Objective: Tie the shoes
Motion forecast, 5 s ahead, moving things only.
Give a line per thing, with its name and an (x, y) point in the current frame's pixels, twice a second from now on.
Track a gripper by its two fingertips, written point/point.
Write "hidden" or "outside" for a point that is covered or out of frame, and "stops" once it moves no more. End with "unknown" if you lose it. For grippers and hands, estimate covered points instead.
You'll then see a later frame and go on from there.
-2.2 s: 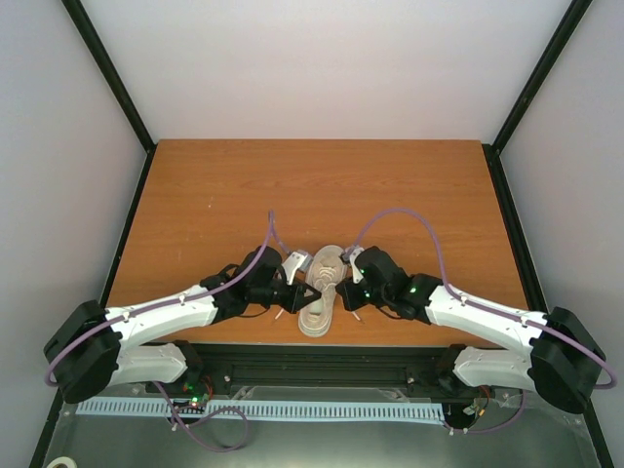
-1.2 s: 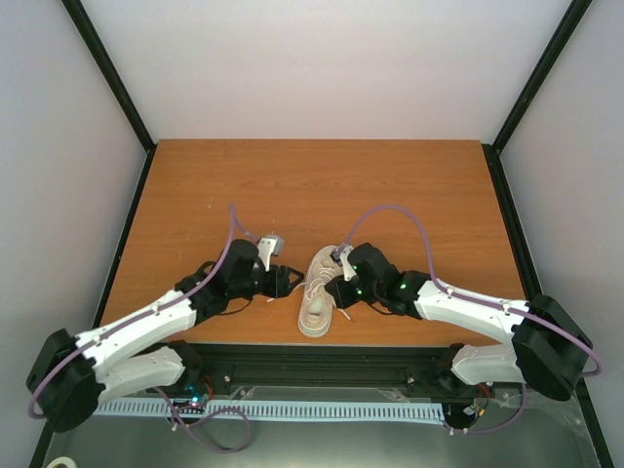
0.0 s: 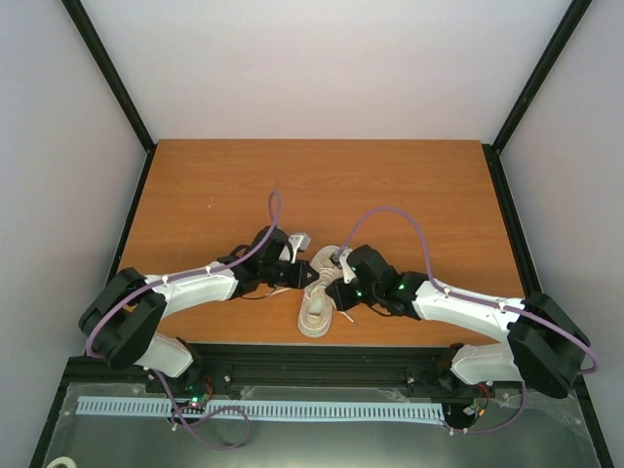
robot's left gripper: (316, 275)/(318, 276) (319, 284)/(320, 284) (319, 285)/(319, 285) (315, 282)/(316, 282) (299, 273)/(317, 274) (310, 284)/(323, 285) (318, 290)/(322, 291) (317, 288)/(317, 288) (317, 290)/(318, 290) (313, 292)/(314, 292) (305, 283)/(305, 283)
robot's right gripper: (327, 291)/(327, 291) (334, 298)/(334, 298) (338, 298)/(338, 297) (334, 289)/(334, 289) (332, 287)/(332, 287) (333, 288)/(333, 288) (335, 290)/(335, 289) (340, 292)/(341, 292) (340, 295)/(340, 295) (333, 284)/(334, 284) (332, 277)/(332, 277)

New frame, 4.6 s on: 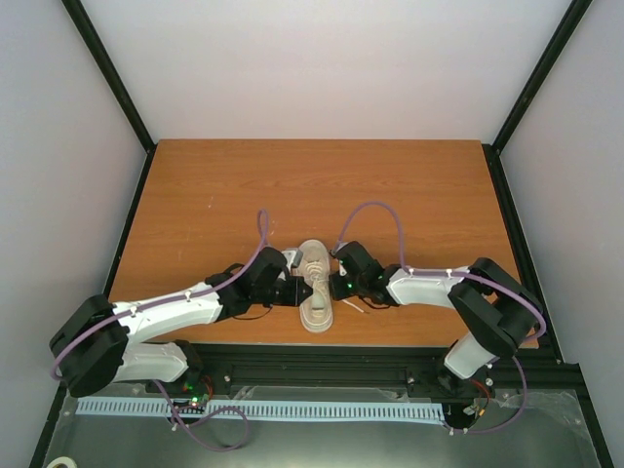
robot's left gripper: (311, 292)/(312, 292) (303, 283)/(303, 283) (303, 287)/(303, 287) (309, 291)/(309, 291) (291, 275)/(308, 275) (298, 278)/(305, 277) (304, 279)/(308, 278) (306, 276)/(306, 276) stops
robot's right gripper: (331, 283)/(331, 282) (332, 272)/(332, 272) (324, 274)/(324, 274) (312, 275)/(313, 275) (313, 277)/(313, 277) (316, 280)/(316, 280) (316, 280)/(317, 280) (317, 280)/(317, 279) (314, 275)/(314, 275) (308, 280)/(308, 279) (307, 281)/(308, 281)

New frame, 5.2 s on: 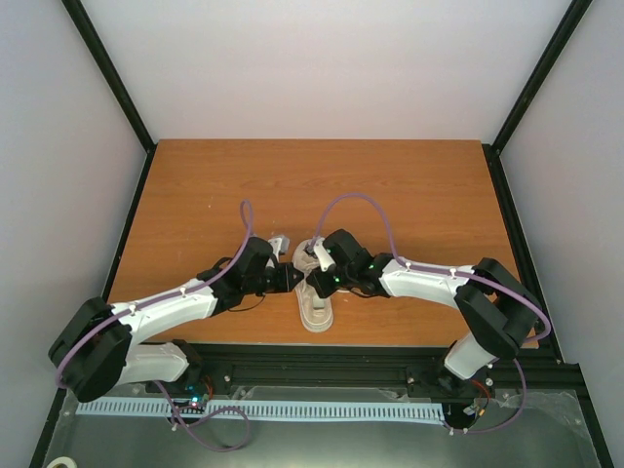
robot's left gripper: (302, 275)/(302, 275) (301, 280)/(302, 280) (289, 266)/(300, 266) (299, 264)/(307, 264) (299, 266)/(305, 266) (298, 268)/(303, 268) (302, 271)/(307, 272) (304, 272)/(310, 273) (304, 279)/(311, 280) (308, 281)/(311, 281) (307, 274)/(307, 274)

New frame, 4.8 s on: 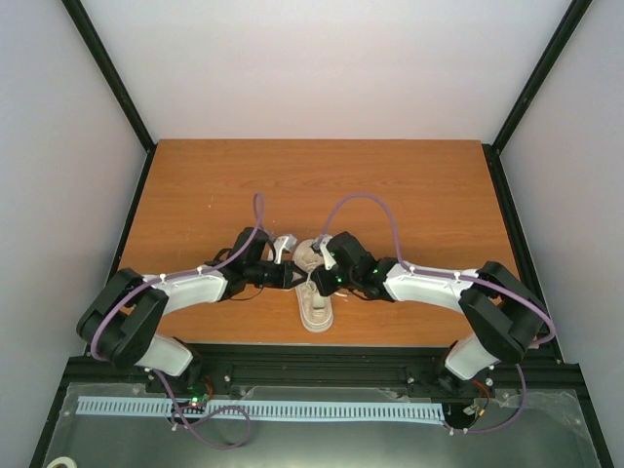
robot's left gripper: (308, 277)/(308, 277) (305, 275)/(306, 275) (305, 275)/(305, 275) (304, 275)/(304, 275) (299, 275)/(299, 275) (292, 275)/(292, 275) (286, 274)/(286, 274) (279, 274)/(280, 274) (278, 274)/(278, 274) (262, 245)/(289, 243) (195, 222)/(218, 205)
robot's right gripper: (311, 277)/(311, 277) (316, 274)/(327, 269) (307, 288)/(316, 282) (308, 281)/(309, 281) (318, 271)/(318, 271) (325, 269)/(326, 269) (333, 272)/(333, 271) (333, 272)/(333, 272) (334, 273)/(335, 273) (327, 259)/(356, 250) (413, 208)/(445, 216)

